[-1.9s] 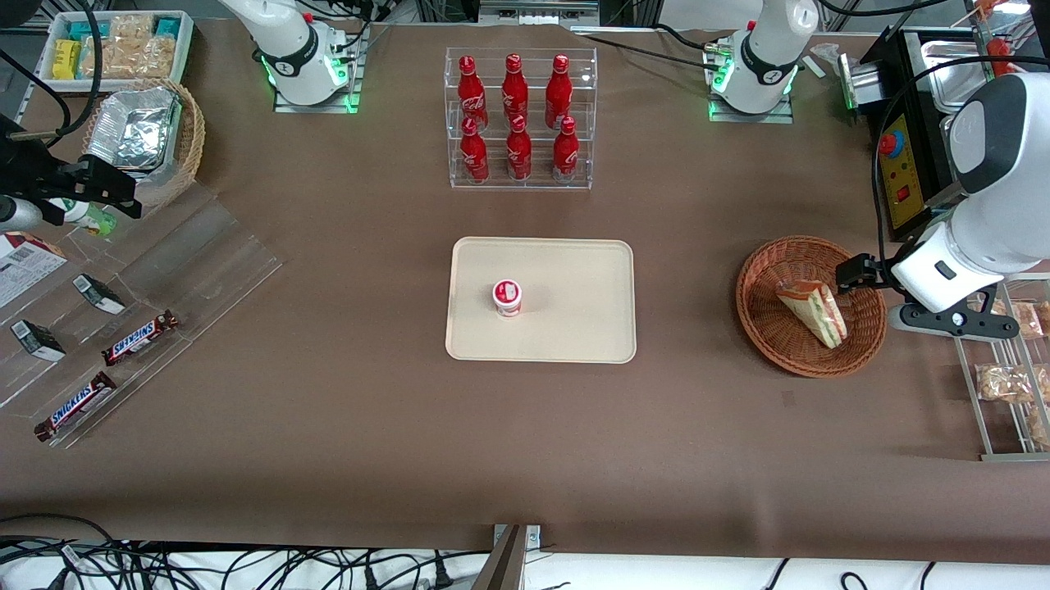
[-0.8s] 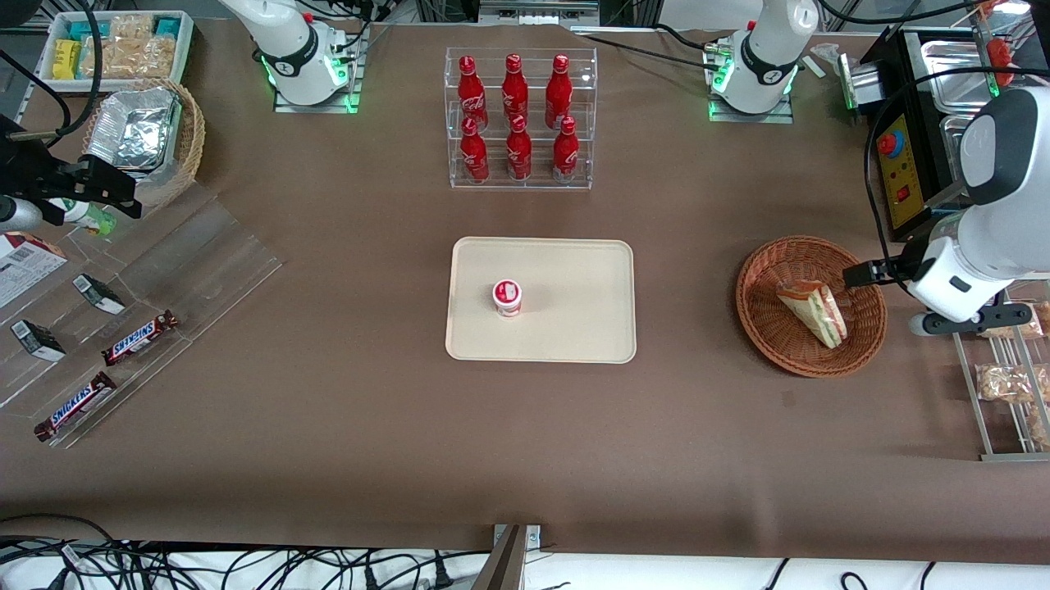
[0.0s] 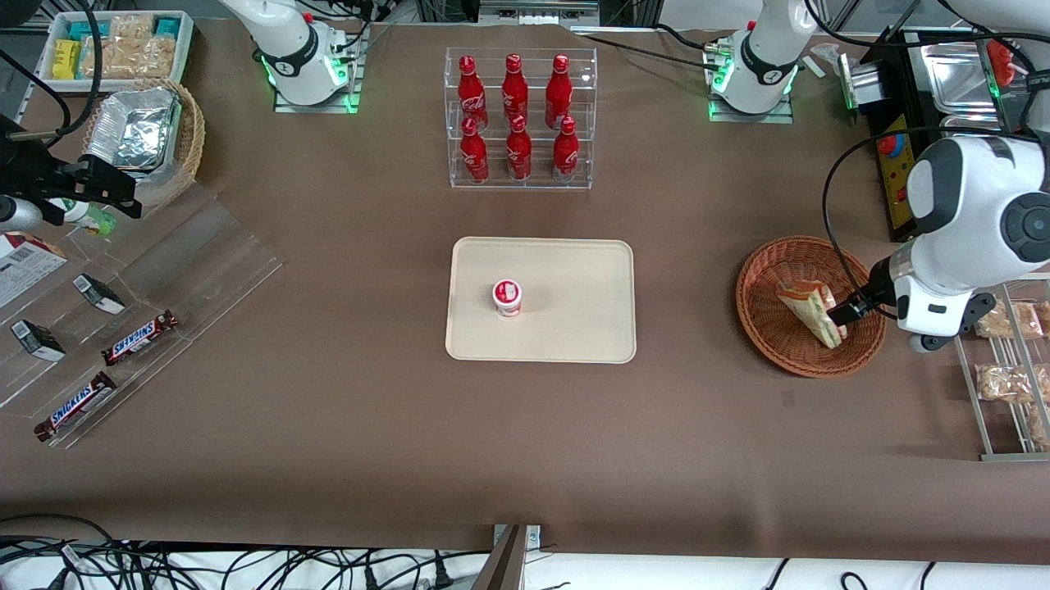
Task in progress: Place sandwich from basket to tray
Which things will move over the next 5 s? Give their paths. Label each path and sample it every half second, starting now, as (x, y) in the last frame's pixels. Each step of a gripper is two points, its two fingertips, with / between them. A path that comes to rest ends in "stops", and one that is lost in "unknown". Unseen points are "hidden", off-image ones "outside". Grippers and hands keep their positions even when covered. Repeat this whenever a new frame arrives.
wrapped triangular sandwich: (814, 311) (814, 311) (814, 311) (813, 311) (807, 311) (802, 311) (799, 311) (799, 311) (799, 312) (802, 306) (774, 291)
gripper: (832, 316)/(871, 287) (815, 318)/(849, 290) (805, 317)/(837, 288) (806, 315)/(830, 292) (806, 314)/(824, 296) (798, 307)/(814, 293) (795, 311)/(820, 289) (785, 321)/(816, 292) (793, 312)/(804, 302) (802, 306)/(810, 299) (779, 289)/(789, 282)

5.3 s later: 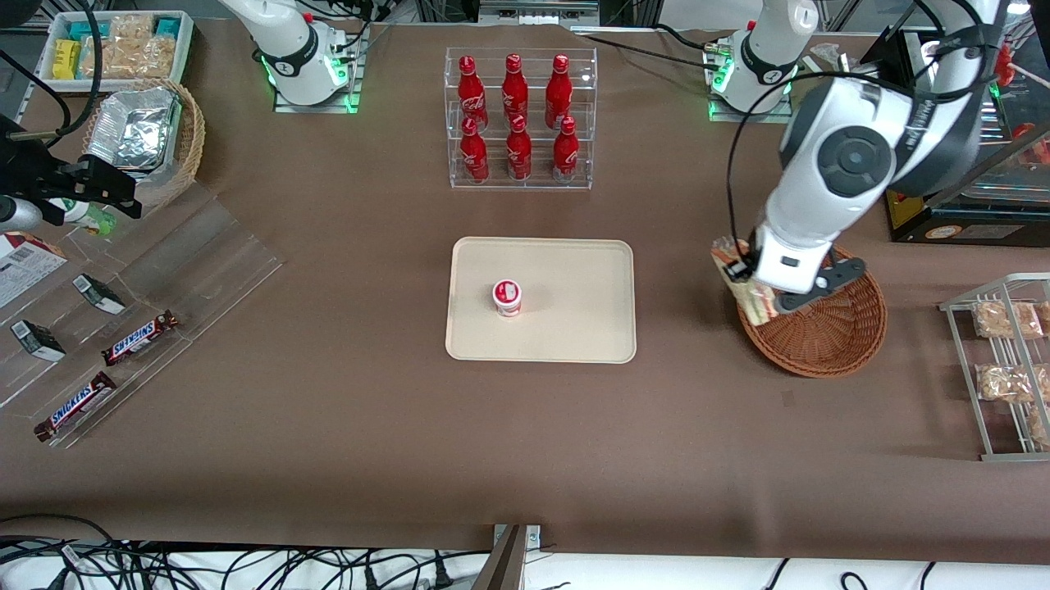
wrapped triangular sandwich: (746, 282) (677, 267) (615, 267) (591, 280) (585, 290) (584, 295) stops
gripper: (741, 277)/(753, 270) (666, 252)/(679, 249) (605, 253)/(618, 252) (579, 265)/(592, 264) (577, 278)/(589, 277) (574, 284)/(587, 283) (575, 289)/(588, 288) (574, 290)/(589, 289) (564, 289)/(600, 285) (561, 287)/(605, 280) (578, 285)/(625, 275)

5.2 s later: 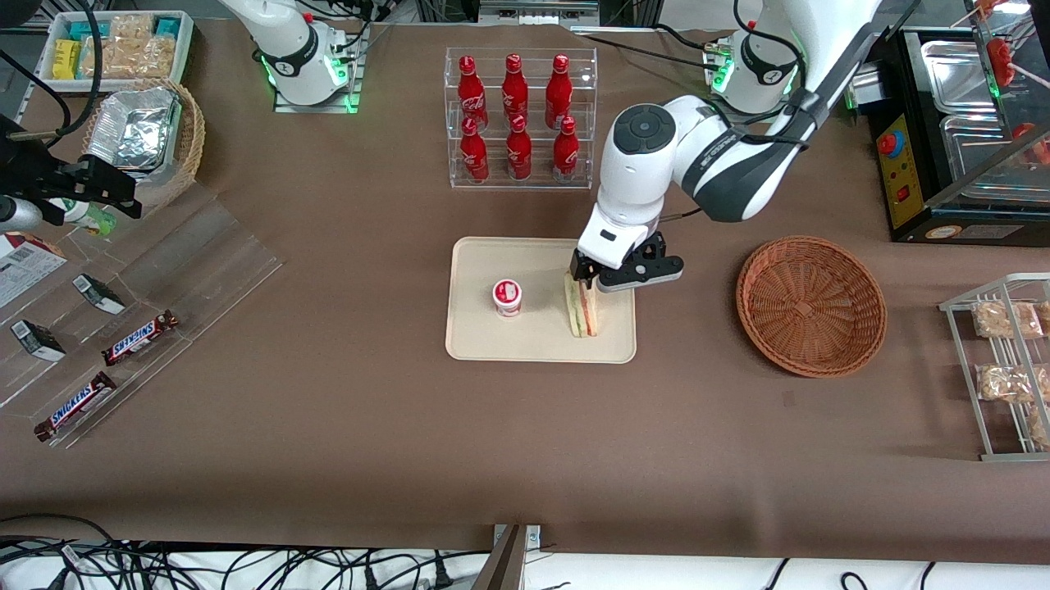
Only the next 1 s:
gripper: (589, 285)/(637, 275) (663, 261)/(722, 258) (758, 266)/(821, 270)

